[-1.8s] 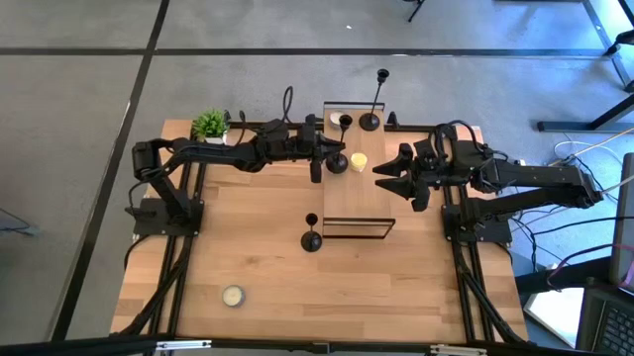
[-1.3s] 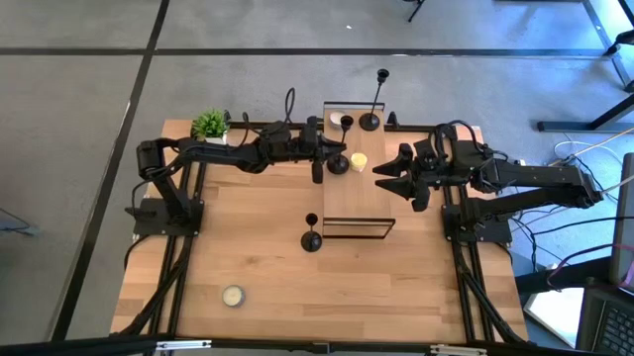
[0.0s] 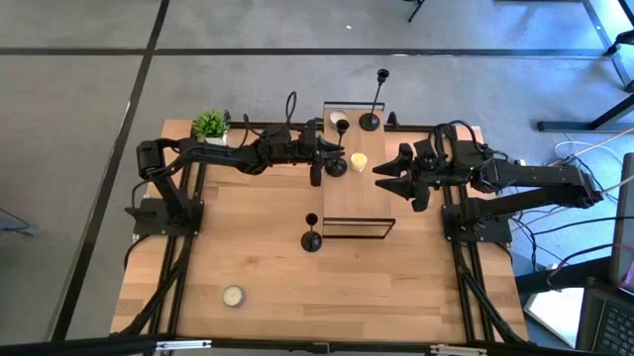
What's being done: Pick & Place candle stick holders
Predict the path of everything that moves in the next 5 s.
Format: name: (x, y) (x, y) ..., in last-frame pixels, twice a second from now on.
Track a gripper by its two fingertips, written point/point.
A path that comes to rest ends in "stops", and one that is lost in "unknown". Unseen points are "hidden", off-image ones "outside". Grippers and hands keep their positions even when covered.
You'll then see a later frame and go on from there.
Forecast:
robot's left gripper: (344, 149)/(345, 153) (343, 148)/(344, 154) (335, 140)/(336, 147) (335, 147)/(336, 153) (322, 152)/(322, 157) (302, 181)/(303, 184) (296, 237)/(296, 238) (272, 299)/(271, 300) (260, 323)/(260, 323) (267, 316)/(267, 316) (292, 296)/(292, 296)
robot's right gripper: (375, 183)/(372, 170) (375, 183)/(372, 171) (375, 183)/(372, 171) (373, 183)/(371, 171) (373, 183)/(371, 171) (374, 186)/(371, 174) (375, 185)/(371, 175) (375, 186)/(371, 176) (378, 193)/(372, 184) stops

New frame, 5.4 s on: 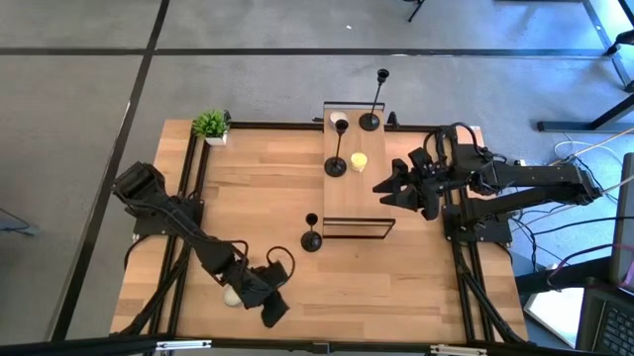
robot's left gripper: (288, 309)/(288, 309) (252, 287)/(252, 287) (228, 296)/(236, 302) (226, 299)/(247, 309) (228, 297)/(249, 307) (225, 293)/(247, 301) (223, 290)/(245, 297) (221, 291)/(243, 297) (223, 294)/(245, 301) stops

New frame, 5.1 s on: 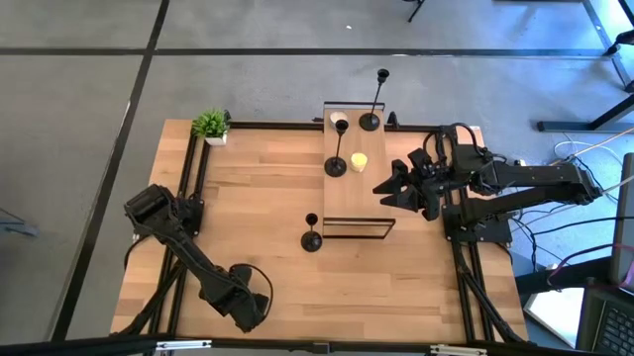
candle in blue patterned jar: hidden hidden hidden hidden hidden (276, 252) (305, 227) (314, 211) stops
robot's left gripper: (227, 297)/(248, 305) (230, 296)/(250, 304) (235, 291)/(255, 299) (236, 291)/(253, 298) (246, 280)/(265, 284) (276, 247)/(292, 246) (306, 227)/(319, 226) (313, 202)/(326, 202) stops
robot's right gripper: (380, 202)/(372, 192) (380, 202)/(372, 192) (380, 202)/(372, 192) (380, 202)/(372, 192) (380, 202)/(372, 192) (381, 209)/(374, 196) (378, 214)/(375, 195) (360, 228)/(359, 202) (341, 223)/(346, 198) (329, 228)/(334, 201) (323, 222)/(330, 191)

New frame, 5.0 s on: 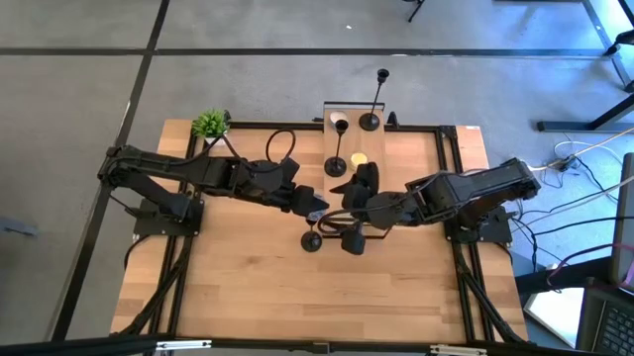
candle in blue patterned jar: (316, 209) (318, 210) (320, 210) (322, 212) (322, 212) (322, 212) (322, 212) (321, 216) (318, 213) (322, 206) (346, 220)
robot's left gripper: (317, 202)/(328, 205) (318, 202)/(329, 204) (323, 207)/(335, 210) (324, 206)/(335, 209) (325, 206)/(336, 208) (325, 205)/(336, 208) (325, 207)/(336, 211) (322, 193)/(333, 198) (305, 172)/(316, 177) (297, 173)/(308, 179) (297, 178)/(308, 184)
robot's right gripper: (323, 222)/(330, 191) (316, 218)/(324, 189) (312, 217)/(320, 188) (317, 222)/(324, 192) (317, 223)/(323, 194) (317, 218)/(323, 195) (317, 218)/(324, 195) (317, 226)/(323, 203) (311, 225)/(316, 202) (315, 213)/(321, 190) (333, 246)/(334, 222)

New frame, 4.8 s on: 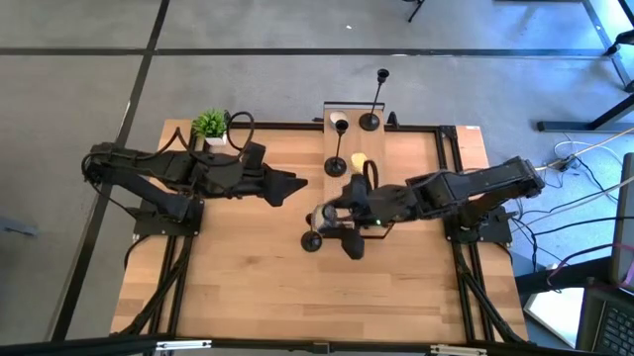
candle in blue patterned jar: (325, 219) (376, 222) (381, 246) (368, 229) (355, 213) (342, 196) (344, 191) (349, 194) (349, 197) (347, 201) (347, 203)
robot's left gripper: (297, 175)/(308, 181) (296, 176)/(307, 183) (296, 176)/(307, 181) (296, 176)/(307, 181) (293, 176)/(305, 182) (277, 162)/(293, 173) (269, 164)/(287, 174) stops
robot's right gripper: (319, 230)/(324, 208) (373, 239)/(367, 214) (379, 260)/(375, 234) (355, 244)/(356, 222) (339, 223)/(339, 204) (339, 207)/(337, 187) (340, 202)/(341, 185) (344, 202)/(349, 184) (340, 205)/(348, 188) (339, 208)/(346, 193) (339, 210)/(346, 195)

